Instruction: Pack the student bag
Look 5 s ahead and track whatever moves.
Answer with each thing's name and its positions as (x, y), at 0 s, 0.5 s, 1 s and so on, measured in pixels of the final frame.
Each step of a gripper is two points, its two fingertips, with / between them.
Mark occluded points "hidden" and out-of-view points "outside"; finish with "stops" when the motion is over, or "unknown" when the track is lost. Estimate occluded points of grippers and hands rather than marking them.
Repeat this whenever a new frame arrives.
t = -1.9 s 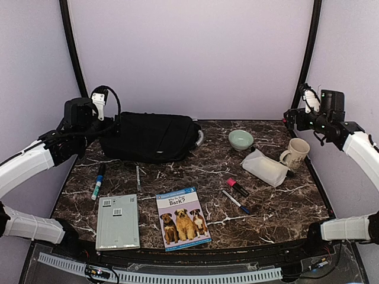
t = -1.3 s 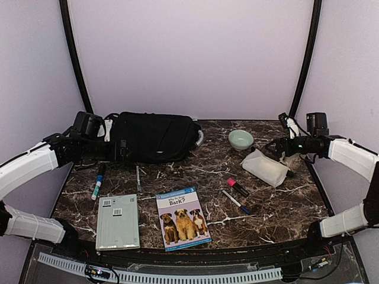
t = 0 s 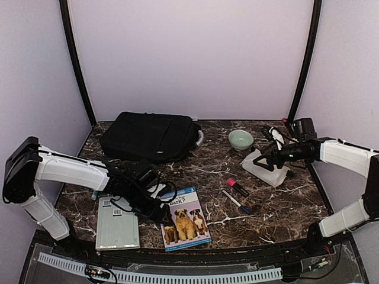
dog picture book: (183, 218) (199, 218) (209, 218) (213, 215) (222, 209) (230, 204) stops
black backpack: (151, 137) (151, 137) (151, 137) (151, 137) (151, 137) (151, 137) (151, 137) (151, 137) (152, 138) (153, 139) (158, 140)
black highlighter with pink cap: (238, 187) (238, 187) (238, 187) (240, 186) (245, 184) (249, 182) stops
white pen with blue cap: (236, 202) (240, 201) (242, 201) (243, 200) (246, 197) (249, 195) stops
left gripper: (169, 224)/(172, 221) (189, 216)/(192, 214) (192, 220)/(195, 217) (182, 233)/(185, 231) (194, 234)/(197, 232) (202, 232)/(206, 229) (189, 207)/(193, 204) (194, 153)/(198, 146) (197, 143)/(202, 136) (199, 151)/(204, 143) (201, 156)/(205, 150)

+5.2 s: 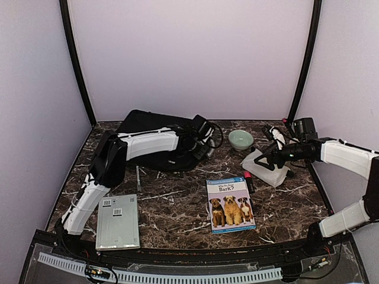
dog picture book: (230, 204) (230, 207) (233, 217) (246, 227) (246, 227) (246, 227) (246, 227) (246, 228) (246, 229) (247, 227) (248, 222)
black backpack: (160, 141) (167, 150) (171, 159) (184, 166) stops
left gripper: (202, 159)/(206, 153) (197, 179)/(200, 175) (184, 192)/(187, 190) (187, 197)/(190, 195) (179, 192)/(181, 188) (188, 214)/(191, 211) (202, 247)/(205, 243) (215, 246)/(219, 242) (227, 244)/(230, 239) stops
right gripper: (254, 161)/(261, 150) (254, 161)/(261, 150) (253, 162)/(261, 151) (255, 164)/(261, 153) (265, 177)/(269, 165) (268, 199)/(269, 191) (264, 216)/(261, 209) (262, 221)/(253, 207) (256, 216)/(252, 208) (255, 215)/(252, 209) (253, 211)/(252, 206)

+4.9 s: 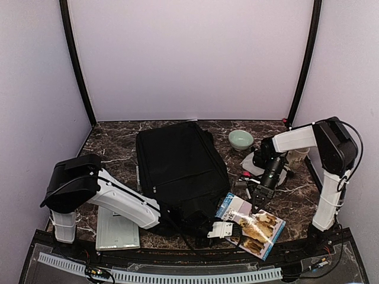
dog picture book: (248, 225) (243, 199) (233, 174) (215, 153) (213, 157) (208, 160) (205, 158) (196, 157) (200, 155) (198, 151) (199, 148)
black backpack: (183, 167) (177, 162) stops
left gripper: (227, 244)/(230, 239) (220, 221)/(222, 217) (209, 195)/(208, 190) (204, 172)/(201, 178) (208, 164)/(204, 170) (202, 164)/(201, 167) (196, 162)/(195, 165) (187, 159)/(185, 161) (189, 156)/(188, 159) (188, 152)/(187, 155) (189, 150)/(188, 153)
right gripper: (253, 214)/(252, 209) (251, 190)/(250, 185) (243, 166)/(244, 163) (228, 147)/(230, 146) (225, 150)/(227, 148) (222, 152)/(224, 150) (232, 162)/(228, 150) (233, 157)/(229, 150) (220, 163)/(223, 159) (217, 161)/(219, 158) (214, 155)/(216, 153)

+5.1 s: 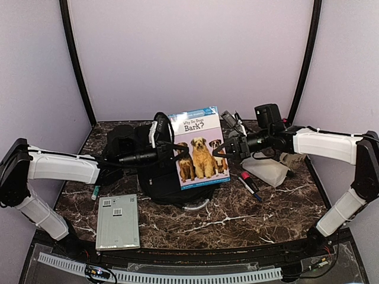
dog picture book: (199, 147) (222, 140) (246, 132) (245, 132) (250, 112) (240, 132) (227, 163) (217, 180) (206, 178) (195, 177) (192, 176)
black backpack: (177, 162) (177, 162) (177, 162) (177, 162) (178, 159) (178, 152) (177, 147) (176, 147) (177, 148) (176, 153) (176, 155)
left gripper: (189, 150)/(188, 153) (188, 170)/(190, 170) (188, 190)/(192, 187) (183, 197)/(193, 193) (188, 180)/(193, 178) (189, 159)/(192, 157) (188, 146)/(189, 144) (184, 145)/(186, 143) (182, 148)/(184, 146) (184, 157)/(186, 155) (187, 160)/(189, 158)
right gripper: (213, 153)/(215, 151) (233, 147)/(236, 145) (254, 140)/(256, 139) (254, 140)/(256, 139) (259, 120)/(262, 119) (253, 138)/(256, 136) (242, 166)/(244, 164) (230, 179)/(231, 176) (218, 176)/(220, 173) (207, 175)/(209, 172) (204, 176)/(206, 174)

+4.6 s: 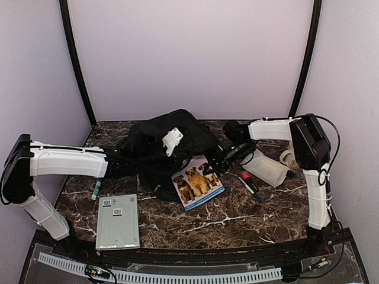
dog picture book: (192, 175) (192, 177) (185, 179) (191, 180) (197, 181) (199, 183) (198, 184) (192, 182) (190, 182) stops
black backpack: (175, 154) (176, 156) (183, 156) (187, 156) (191, 156) (195, 157) (198, 158) (194, 159) stops
left gripper: (185, 159)/(187, 157) (188, 160)/(189, 158) (190, 161)/(192, 159) (192, 162)/(194, 159) (194, 162)/(196, 159) (195, 161)/(197, 158) (195, 158)/(197, 156) (192, 156)/(193, 154) (191, 154)/(192, 152) stops
right gripper: (203, 173)/(205, 171) (204, 177)/(206, 175) (194, 177)/(197, 175) (198, 178)/(201, 176) (205, 182)/(207, 180) (214, 191)/(216, 187) (220, 202)/(221, 194) (224, 212)/(223, 203) (217, 209)/(216, 202) (207, 207)/(207, 202) (200, 205)/(200, 201)

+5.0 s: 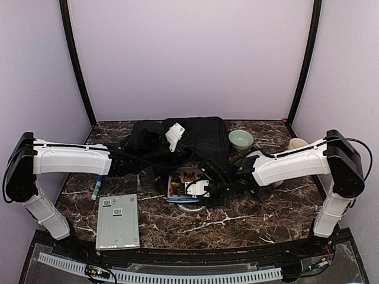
dog picture book: (190, 179) (192, 166) (193, 159) (193, 157) hidden hidden hidden hidden hidden hidden hidden
left gripper: (190, 152)/(192, 150) (191, 152)/(193, 149) (192, 152)/(193, 150) (192, 152)/(194, 149) (184, 133)/(182, 134) (167, 61)/(161, 61) (197, 59)/(191, 59) (169, 107)/(166, 103) (136, 153)/(134, 145) (120, 183)/(113, 177) (123, 207)/(107, 209)
right gripper: (200, 205)/(200, 201) (196, 190)/(195, 187) (195, 183)/(194, 179) (204, 190)/(203, 186) (212, 198)/(211, 193) (216, 183)/(217, 172) (218, 184)/(219, 171) (218, 180)/(219, 168) (216, 179)/(217, 167) (205, 188)/(207, 176) (187, 204)/(189, 192)

